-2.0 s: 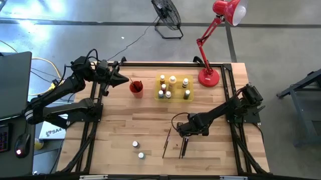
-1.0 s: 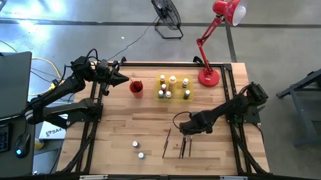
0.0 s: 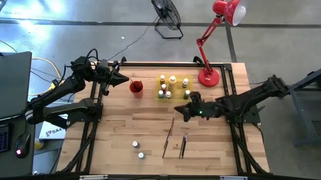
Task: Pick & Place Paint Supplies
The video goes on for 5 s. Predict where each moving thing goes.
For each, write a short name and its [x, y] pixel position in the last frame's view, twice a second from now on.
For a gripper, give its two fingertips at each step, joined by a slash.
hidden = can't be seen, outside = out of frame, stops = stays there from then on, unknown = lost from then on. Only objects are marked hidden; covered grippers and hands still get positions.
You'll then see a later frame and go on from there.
thin brown paintbrush: [173, 122] [160, 102] [157, 98] [158, 99] [159, 100] [159, 100] [159, 100] [159, 100] [159, 99] [156, 94] [148, 86]
robot's left gripper: [129, 79]/[129, 79] [130, 82]/[130, 82] [136, 82]/[135, 84] [146, 88]/[145, 91] [157, 94]/[156, 97] [161, 95]/[161, 98] [164, 96]/[163, 99] [164, 96]/[164, 99] [164, 97]/[164, 98] [163, 94]/[163, 95] [152, 80]/[153, 80]
robot's right gripper: [175, 108]/[175, 108] [165, 89]/[165, 89] [161, 87]/[161, 87] [161, 88]/[161, 88] [161, 90]/[161, 90] [161, 91]/[161, 91] [161, 91]/[161, 91] [161, 91]/[161, 91] [161, 91]/[161, 91] [163, 89]/[164, 87] [169, 92]/[169, 89]

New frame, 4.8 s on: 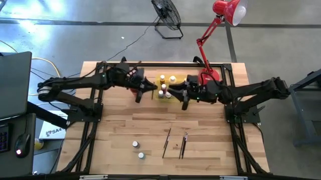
thin brown paintbrush: [153, 90] [139, 80] [131, 80] [134, 84] [136, 85] stops
robot's left gripper: [157, 87]/[157, 88] [143, 75]/[143, 75] [134, 74]/[134, 74] [136, 77]/[137, 78] [140, 81]/[140, 81] [141, 83]/[141, 84] [140, 79]/[141, 81] [141, 66]/[143, 69] [138, 77]/[138, 81] [137, 81]/[136, 85] [136, 81]/[136, 85]
robot's right gripper: [167, 90]/[168, 87] [169, 97]/[170, 93] [169, 97]/[170, 94] [169, 95]/[170, 92] [169, 94]/[170, 91] [169, 94]/[170, 91] [169, 96]/[170, 93] [169, 99]/[170, 96] [170, 103]/[171, 100] [183, 122]/[185, 122] [189, 132]/[192, 132]

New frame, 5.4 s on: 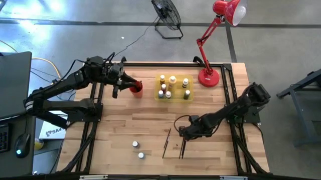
black paintbrush: [185, 146] [185, 146] [185, 146] [185, 146] [186, 146] [186, 146] [190, 147] [190, 144] [182, 127] [175, 112] [169, 99]
robot's left gripper: [136, 81]/[136, 85] [136, 81]/[136, 85] [136, 82]/[136, 85] [136, 82]/[136, 85] [136, 82]/[136, 85] [136, 82]/[136, 85] [136, 82]/[136, 85] [136, 82]/[136, 85] [136, 82]/[136, 85] [139, 84]/[139, 86] [151, 88]/[149, 90]
robot's right gripper: [188, 135]/[191, 135] [185, 133]/[188, 133] [185, 133]/[188, 133] [187, 134]/[190, 135] [189, 134]/[191, 134] [190, 136]/[191, 136] [190, 134]/[190, 135] [188, 131]/[188, 131] [184, 117]/[184, 117] [174, 96]/[174, 96] [172, 87]/[172, 87]

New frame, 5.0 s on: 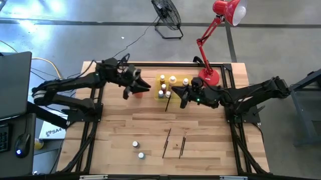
black paintbrush: [169, 99] [169, 100] [166, 100] [166, 100] [166, 100] [166, 99] [162, 97] [157, 93] [152, 89] [137, 80] [136, 82]
robot's left gripper: [151, 88]/[149, 90] [161, 91]/[160, 94] [163, 93]/[161, 98] [168, 95]/[166, 99] [171, 96]/[169, 100] [170, 97]/[170, 99] [170, 98]/[170, 99] [169, 98]/[169, 98] [157, 87]/[157, 88] [140, 75]/[140, 75] [135, 76]/[135, 76]
robot's right gripper: [172, 87]/[172, 87] [171, 90]/[171, 90] [166, 91]/[166, 91] [166, 92]/[166, 92] [166, 92]/[166, 92] [166, 92]/[166, 92] [166, 92]/[166, 92] [168, 91]/[169, 90] [179, 96]/[180, 92] [178, 101]/[179, 98] [178, 99]/[179, 96]

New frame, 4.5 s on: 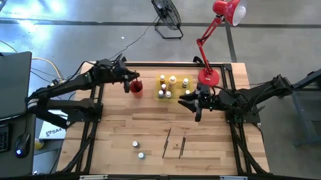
black paintbrush: [137, 80] [136, 82] [135, 84] [135, 85] stops
robot's left gripper: [140, 75]/[140, 75] [135, 76]/[135, 76] [135, 82]/[135, 82] [134, 82]/[135, 84] [136, 75]/[137, 77] [138, 74]/[138, 77] [136, 75]/[136, 79] [130, 74]/[128, 78] [121, 77]/[119, 82] [112, 79]/[110, 83] [114, 82]/[112, 87]
robot's right gripper: [178, 101]/[179, 98] [178, 99]/[179, 96] [178, 99]/[179, 95] [179, 97]/[180, 94] [179, 98]/[180, 94] [178, 100]/[179, 96] [178, 100]/[179, 97] [178, 103]/[178, 100] [178, 104]/[178, 100] [178, 103]/[179, 100] [176, 120]/[178, 120]

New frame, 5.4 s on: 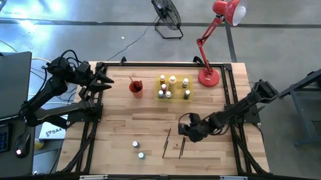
thin dark paintbrush: [182, 147] [182, 147] [182, 147] [182, 147] [182, 147] [182, 147] [182, 147] [182, 147] [183, 147] [188, 147] [189, 147]
thin dark paintbrush: [184, 144] [184, 144] [184, 144] [184, 144] [184, 144] [184, 144] [184, 144] [184, 144] [185, 144] [190, 144] [191, 144]
robot's right gripper: [181, 132]/[183, 132] [185, 136]/[187, 137] [185, 131]/[187, 132] [185, 131]/[187, 131] [186, 130]/[187, 131] [185, 134]/[186, 134] [184, 133]/[186, 133] [184, 133]/[186, 134] [185, 134]/[187, 134] [188, 134]/[189, 134] [187, 132]/[188, 132]

